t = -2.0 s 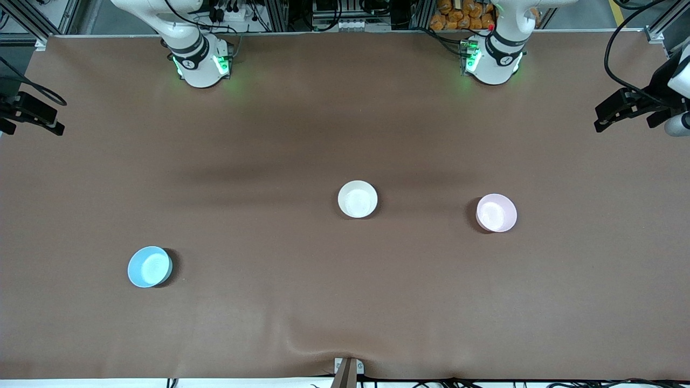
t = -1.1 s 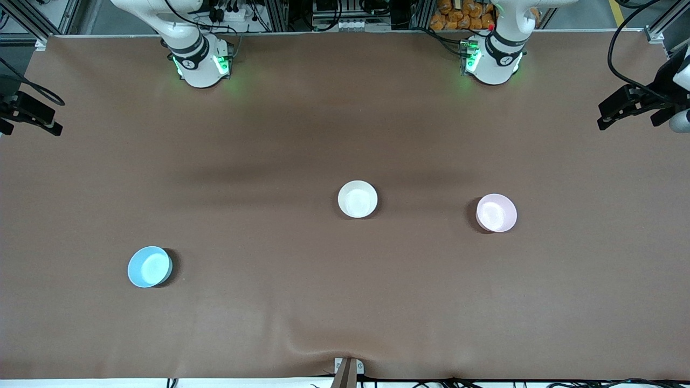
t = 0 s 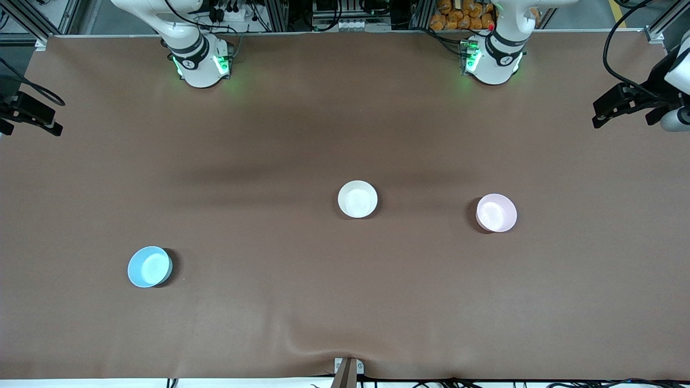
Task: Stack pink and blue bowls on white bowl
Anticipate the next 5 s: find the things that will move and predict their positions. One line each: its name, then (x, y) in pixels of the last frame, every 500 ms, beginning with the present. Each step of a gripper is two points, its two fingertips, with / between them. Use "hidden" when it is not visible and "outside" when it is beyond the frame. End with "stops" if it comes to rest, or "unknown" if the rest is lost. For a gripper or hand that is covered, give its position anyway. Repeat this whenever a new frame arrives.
pink bowl: (496, 213) (496, 213) (496, 213) (496, 213) (496, 213) (496, 213) (496, 213) (496, 213) (496, 213) (488, 205) (467, 199)
robot's left gripper: (597, 124)/(645, 121) (592, 125)/(640, 122) (584, 133)/(632, 131) (568, 148)/(612, 146) (557, 168)/(598, 166) (539, 191)/(574, 189) (516, 198)/(548, 197) (505, 205)/(526, 205) (504, 205)/(514, 205) (508, 208)/(510, 208) (487, 198)/(488, 198)
robot's right gripper: (14, 131)/(59, 132) (18, 146)/(62, 147) (19, 148)/(64, 149) (21, 149)/(65, 150) (5, 166)/(50, 169) outside/(44, 187) (36, 211)/(79, 213) (46, 227)/(87, 229) (76, 230)/(108, 236) (103, 250)/(131, 256) (118, 258)/(144, 265)

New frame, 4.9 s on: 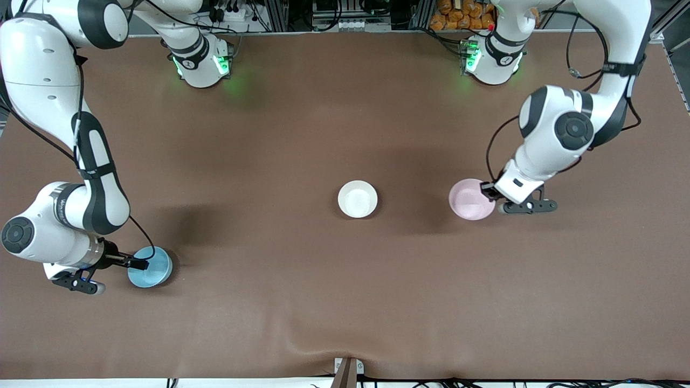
pink bowl: (471, 199) (444, 195) (417, 191) (394, 189) (375, 189) (364, 190) (357, 192) stops
blue bowl: (150, 267) (149, 269) (147, 271) (165, 269) (196, 262) (230, 249) (254, 240) (256, 240) (259, 238) (278, 231) (332, 204)
robot's left gripper: (491, 199)/(492, 199) (463, 195)/(464, 195) (437, 189)/(438, 189) (413, 182)/(414, 182) (388, 187)/(389, 187) (373, 188)/(374, 187) (374, 188)/(375, 188) (374, 201)/(392, 197) (482, 194)/(519, 183) (545, 189)/(584, 176) (581, 158)/(627, 148)
robot's right gripper: (117, 258)/(143, 265) (126, 263)/(137, 266) (132, 264)/(132, 264) (124, 267)/(124, 267) (179, 258)/(180, 258) (226, 239)/(227, 239) (232, 236)/(233, 237) (235, 235)/(235, 236) (236, 234)/(237, 234) (253, 228)/(254, 228) (315, 197)/(315, 197)

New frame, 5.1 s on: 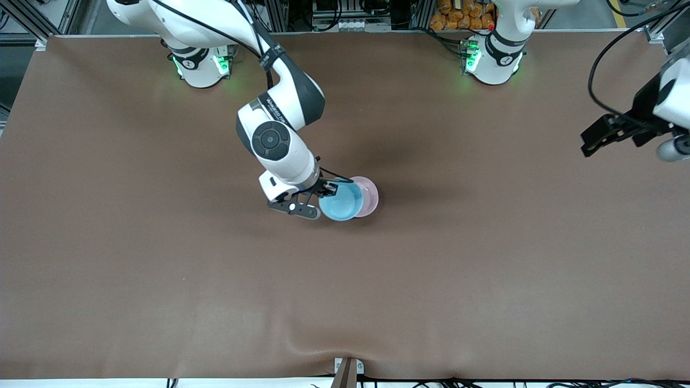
blue bowl: (341, 199) (353, 189) (358, 188) (362, 188) (361, 190) (359, 193) stops
robot's left gripper: (587, 153)/(633, 143) (606, 133)/(654, 124) (620, 125)/(671, 118) (611, 130)/(660, 124) (597, 133)/(646, 128) (581, 136)/(630, 133) (583, 135)/(632, 132) (583, 135)/(632, 132) (578, 133)/(628, 131) (572, 130)/(622, 129) (572, 129)/(623, 128)
robot's right gripper: (321, 194)/(321, 194) (334, 184)/(334, 184) (345, 180)/(345, 180) (343, 183)/(344, 183) (342, 184)/(342, 184) (341, 187)/(341, 187) (339, 188)/(340, 188) (325, 190)/(343, 195) (254, 205)/(283, 207) (152, 202)/(186, 200) (87, 175)/(125, 171)

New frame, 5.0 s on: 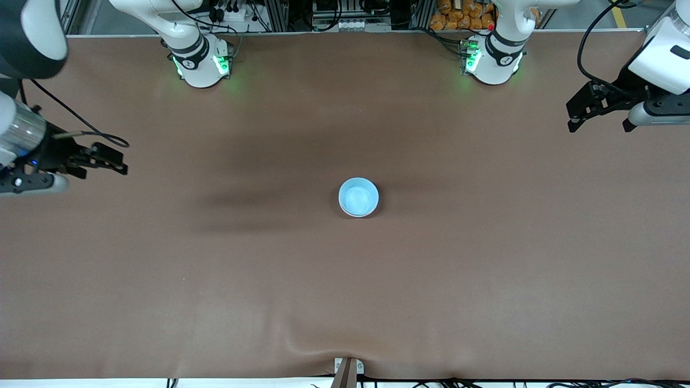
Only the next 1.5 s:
robot's left gripper: (573, 129)/(623, 128) (575, 126)/(626, 125) (577, 124)/(628, 122) (594, 124)/(642, 120)
robot's right gripper: (87, 174)/(125, 171) (61, 148)/(103, 144) (42, 135)/(85, 133) (47, 134)/(90, 132)

